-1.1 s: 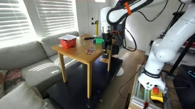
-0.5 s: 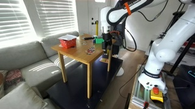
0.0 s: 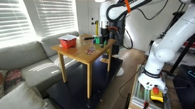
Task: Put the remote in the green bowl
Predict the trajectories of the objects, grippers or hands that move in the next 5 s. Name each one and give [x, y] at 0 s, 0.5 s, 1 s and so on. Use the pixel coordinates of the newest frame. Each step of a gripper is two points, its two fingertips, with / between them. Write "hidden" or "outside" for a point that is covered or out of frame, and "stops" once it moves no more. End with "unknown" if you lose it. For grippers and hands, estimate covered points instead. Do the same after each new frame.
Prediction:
black remote: [89, 38] [89, 38] [89, 38] [89, 38] [89, 38] [89, 38] [89, 38] [89, 38] [89, 38] [89, 36] [89, 34]
gripper: [106, 44]/[102, 48] [101, 33]/[97, 36] [97, 28]/[95, 31] [96, 28]/[94, 31] [94, 28]/[92, 30] [89, 31]/[89, 33] [86, 34]/[86, 36] [86, 36]/[86, 39] [86, 37]/[87, 40] [86, 38]/[86, 40] [85, 35]/[85, 36]

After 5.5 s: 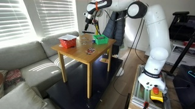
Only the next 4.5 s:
black remote: [88, 32] [92, 33] [95, 33] [98, 34] [100, 36] [102, 37] [101, 37] [99, 37] stops
gripper: [85, 32]/[85, 33] [85, 32]/[85, 33] [91, 33]/[91, 34] [96, 36]/[97, 36] [98, 37]/[99, 38] [97, 38]/[98, 38] [95, 37]/[96, 38] [95, 37]/[97, 38] [95, 33]/[97, 33] [97, 27]/[97, 27]

